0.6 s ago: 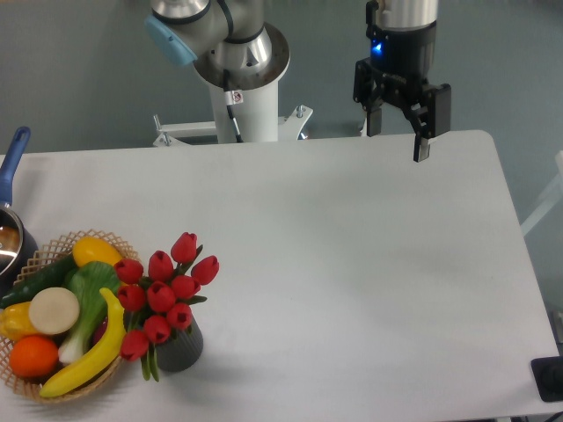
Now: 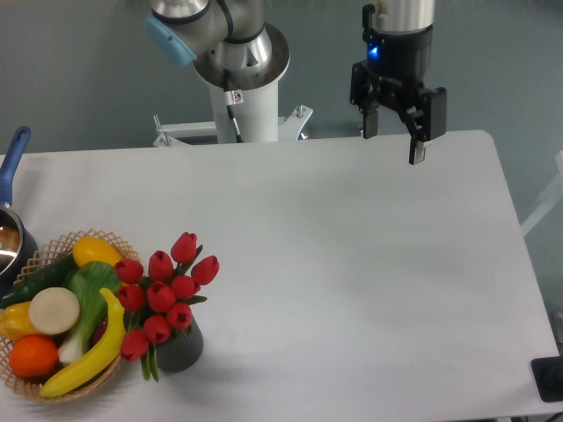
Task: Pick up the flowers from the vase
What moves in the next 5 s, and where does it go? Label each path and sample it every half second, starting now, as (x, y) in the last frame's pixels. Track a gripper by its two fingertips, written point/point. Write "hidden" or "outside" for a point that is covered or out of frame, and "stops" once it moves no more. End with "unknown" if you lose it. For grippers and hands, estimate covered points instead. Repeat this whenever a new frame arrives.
gripper: (414, 161)/(371, 137) (401, 165)/(352, 145) (366, 187)/(312, 172) (302, 206)/(250, 183) (269, 233)/(221, 201) (244, 254)/(201, 218) (232, 267)/(192, 230) (221, 289)/(182, 248) (215, 300)/(177, 259) (203, 316)/(165, 273) (185, 327)/(150, 282)

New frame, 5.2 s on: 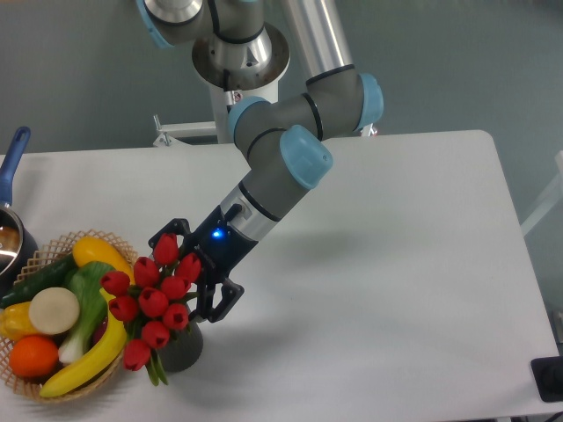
red tulip bouquet: (156, 307) (152, 309) (145, 308) (140, 308) (137, 307) (134, 306) (131, 302) (132, 276) (137, 257) (144, 245) (171, 234)
gripper: (181, 325)/(146, 279) (177, 325)/(143, 280) (169, 325)/(142, 289) (162, 319)/(145, 296) (163, 316)/(148, 297) (160, 314)/(145, 294) (154, 307)/(141, 289) (153, 286)/(138, 266) (159, 269)/(142, 248) (161, 260)/(142, 238) (182, 256)/(163, 234)

